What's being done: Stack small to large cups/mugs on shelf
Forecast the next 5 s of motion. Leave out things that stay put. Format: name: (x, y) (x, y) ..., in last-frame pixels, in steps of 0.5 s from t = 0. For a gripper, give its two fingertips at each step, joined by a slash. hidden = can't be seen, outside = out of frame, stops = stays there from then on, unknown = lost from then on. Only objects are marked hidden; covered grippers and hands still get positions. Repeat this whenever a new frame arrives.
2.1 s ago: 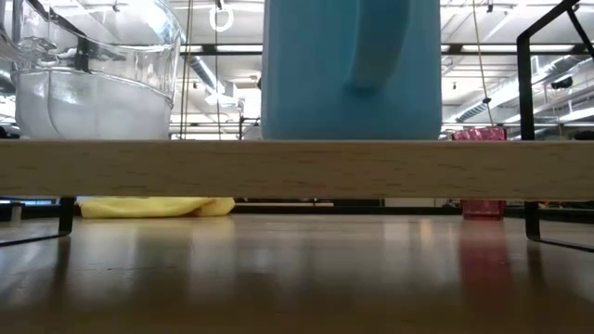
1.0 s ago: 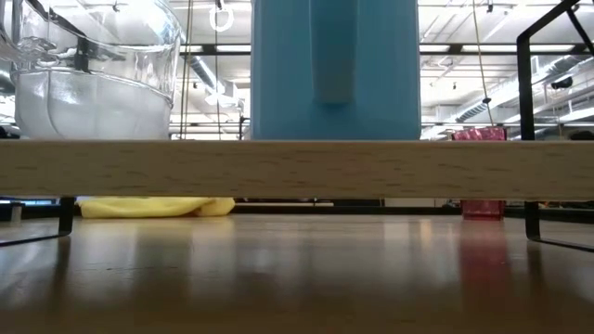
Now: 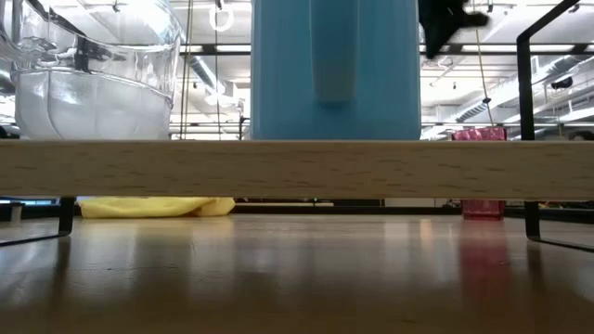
pink faceted cup: (481, 173) (481, 173) (478, 173) (477, 173) (474, 173) (470, 173) (492, 124) (514, 75) (536, 26) (534, 40) (533, 55)
robot's right gripper: (424, 50)/(429, 52) (506, 115)/(512, 115) (493, 126)/(505, 126) (482, 137)/(494, 136) (481, 142)/(488, 141) (479, 138)/(479, 137) (454, 47)/(455, 47) outside outside outside outside

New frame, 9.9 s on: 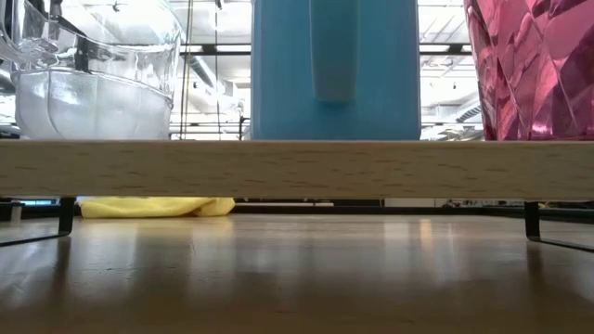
robot's right gripper: outside outside outside outside outside outside outside (524, 7)/(513, 17) stops

